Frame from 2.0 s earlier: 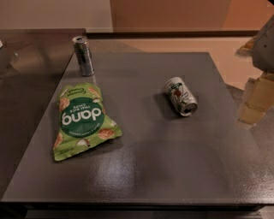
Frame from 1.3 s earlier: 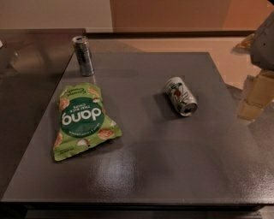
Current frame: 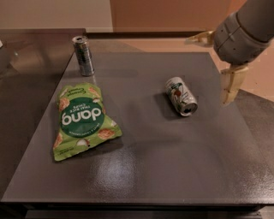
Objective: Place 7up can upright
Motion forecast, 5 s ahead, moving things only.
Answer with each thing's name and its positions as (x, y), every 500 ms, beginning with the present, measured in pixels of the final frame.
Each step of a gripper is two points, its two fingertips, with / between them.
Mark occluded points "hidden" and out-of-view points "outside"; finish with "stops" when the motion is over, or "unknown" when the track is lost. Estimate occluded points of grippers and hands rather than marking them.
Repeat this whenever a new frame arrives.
robot gripper with tan fingers: (185, 42)/(224, 105) (175, 43)/(224, 99) (165, 44)/(223, 93) (164, 44)/(223, 92) (162, 46)/(223, 89) (160, 59)/(224, 90) (161, 74)/(225, 93) (158, 85)/(221, 92) (156, 92)/(218, 89) (158, 99)/(219, 92) (159, 103)/(219, 94)

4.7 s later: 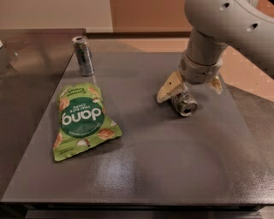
silver 7up can: (181, 96) (181, 96) (183, 96) (184, 95) (183, 90) (182, 78) (181, 70) (181, 67) (179, 63) (177, 59) (176, 56)
robot gripper with tan fingers: (159, 101)/(220, 93) (159, 104)/(218, 95) (166, 106)/(208, 99) (171, 105)/(198, 102) (169, 99)/(195, 98) (166, 83)/(192, 90) (165, 70)/(189, 84) (165, 64)/(186, 84) (164, 57)/(182, 81) (163, 51)/(177, 76) (163, 47)/(174, 72)

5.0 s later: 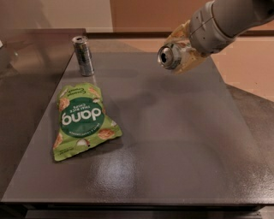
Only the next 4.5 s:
silver 7up can: (176, 56) (177, 56) (178, 56) (180, 57) (179, 59) (176, 62) (172, 65) (168, 69) (163, 74) (160, 78)
robot gripper with tan fingers: (163, 47)/(174, 72) (166, 44)/(173, 71) (170, 42)/(172, 70) (174, 42)/(170, 68) (176, 44)/(167, 66) (176, 48)/(164, 66) (173, 52)/(161, 68) (170, 56)/(157, 71) (165, 62)/(152, 76) (162, 65)/(149, 79)

